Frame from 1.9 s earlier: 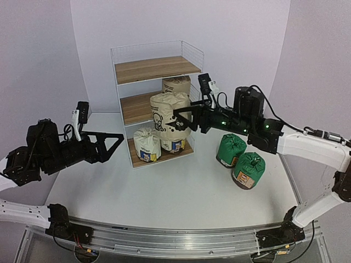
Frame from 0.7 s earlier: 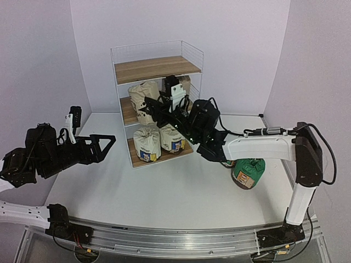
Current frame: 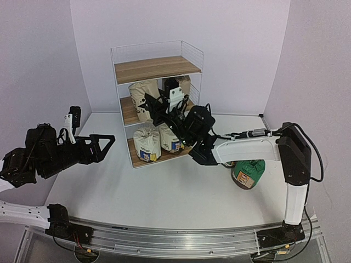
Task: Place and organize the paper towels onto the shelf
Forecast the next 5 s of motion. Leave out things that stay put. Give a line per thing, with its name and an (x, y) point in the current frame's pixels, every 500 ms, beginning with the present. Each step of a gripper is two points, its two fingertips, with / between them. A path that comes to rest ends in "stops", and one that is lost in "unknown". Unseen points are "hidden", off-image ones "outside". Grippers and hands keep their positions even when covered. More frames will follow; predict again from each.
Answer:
beige wrapped paper roll: (145, 101) (144, 101) (142, 101) (140, 101) (138, 101) (136, 100) stops
robot's left gripper: (95, 139)/(113, 138) (95, 139)/(113, 138) (95, 139)/(113, 138) (95, 141)/(114, 140) (95, 141)/(114, 140) (96, 141)/(114, 140) (96, 142)/(114, 142) (97, 145)/(115, 145) (101, 149)/(118, 149) (107, 156)/(124, 157) (113, 159)/(130, 160)
robot's right gripper: (147, 95)/(157, 91) (144, 93)/(153, 90) (141, 95)/(150, 92) (145, 101)/(153, 99) (140, 99)/(149, 96) (137, 103)/(149, 99) (137, 116)/(151, 111) (142, 117)/(159, 109) (176, 130)/(197, 126) (251, 147)/(270, 157) (254, 159)/(268, 168)

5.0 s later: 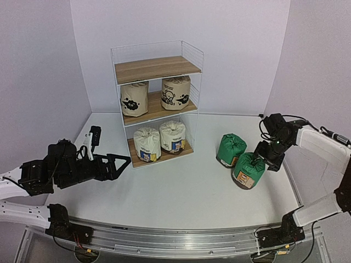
green wrapped paper roll: (248, 170) (248, 171) (227, 175) (201, 182) (191, 190) (192, 188) (188, 171) (182, 151) (179, 142) (182, 133) (190, 80)
robot's left gripper: (113, 159)/(130, 160) (115, 160)/(131, 161) (131, 166)/(144, 176) (164, 178)/(171, 197) (174, 183)/(178, 202) (177, 189)/(178, 196) (172, 171)/(176, 178) (164, 148)/(169, 154) (163, 146)/(168, 151) (155, 136)/(172, 147) (128, 123)/(144, 129)
robot's right gripper: (254, 159)/(268, 168) (255, 168)/(262, 172) (246, 170)/(251, 173) (205, 177)/(209, 177) (194, 181)/(197, 181) (192, 178)/(199, 176) (210, 134)/(228, 131) (203, 143)/(214, 138) (183, 146)/(191, 141) (186, 138)/(190, 135) (199, 91)/(204, 89)

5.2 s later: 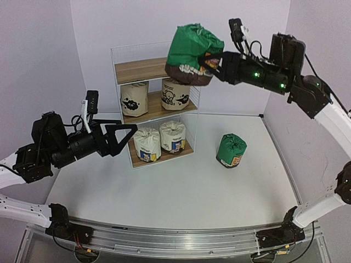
green wrapped paper roll: (193, 55) (181, 52) (175, 50) stops
green wrapped paper roll: (231, 151) (231, 151) (231, 151) (231, 151) (231, 151) (231, 151) (231, 151) (231, 151) (230, 151) (222, 154) (192, 179)
robot's left gripper: (121, 123)/(136, 127) (117, 135)/(134, 139) (120, 142)/(137, 146) (122, 144)/(140, 148) (118, 150)/(135, 154) (117, 155)/(134, 159) (120, 155)/(137, 160) (121, 157)/(138, 160) (121, 157)/(137, 160) (128, 161)/(143, 169) (158, 167)/(172, 184)
robot's right gripper: (200, 60)/(206, 60) (169, 56)/(178, 54) (172, 55)/(189, 53) (180, 62)/(203, 60) (221, 121)/(240, 120) (231, 147)/(250, 147) (235, 144)/(252, 149) (236, 138)/(250, 146) (235, 145)/(247, 151) (232, 149)/(236, 151) (198, 171)/(202, 173)

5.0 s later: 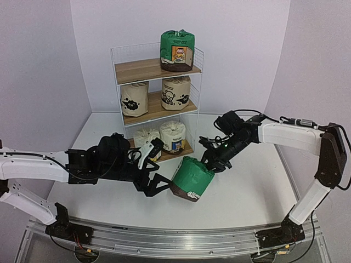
green wrapped paper roll: (192, 179) (190, 178) (192, 180) (194, 173) (186, 165) (177, 158) (176, 154) (177, 136) (167, 93) (156, 70) (147, 58)
robot's left gripper: (158, 167)/(172, 184) (173, 171)/(183, 187) (179, 174)/(185, 182) (180, 171)/(186, 177) (169, 161)/(175, 165) (160, 155)/(165, 156) (159, 150)/(163, 151) (148, 143)/(164, 145) (106, 143)/(124, 139) (98, 154)/(118, 150) (102, 159)/(122, 155)
robot's right gripper: (198, 171)/(202, 173) (193, 171)/(197, 173) (196, 172)/(200, 173) (194, 155)/(208, 158) (214, 143)/(225, 143) (189, 157)/(194, 164) (182, 154)/(183, 159) (182, 140)/(187, 144) (175, 90)/(185, 92) (147, 67)/(161, 67) (146, 59)/(161, 59)

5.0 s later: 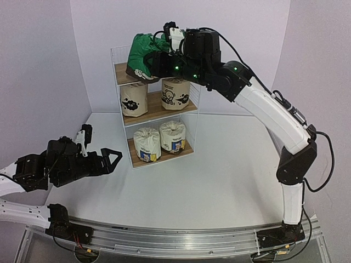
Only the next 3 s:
green wrapped paper roll: (148, 58) (142, 56) (138, 56) (135, 55) stops
robot's left gripper: (102, 158)/(121, 155) (104, 161)/(124, 158) (102, 163)/(121, 159) (102, 166)/(120, 162) (101, 166)/(120, 163) (102, 167)/(121, 163) (89, 173)/(110, 165)
robot's right gripper: (146, 60)/(161, 60) (138, 57)/(153, 57) (133, 58)/(149, 56) (129, 58)/(150, 56) (120, 79)/(146, 70) (140, 99)/(168, 87) (229, 144)/(251, 146)

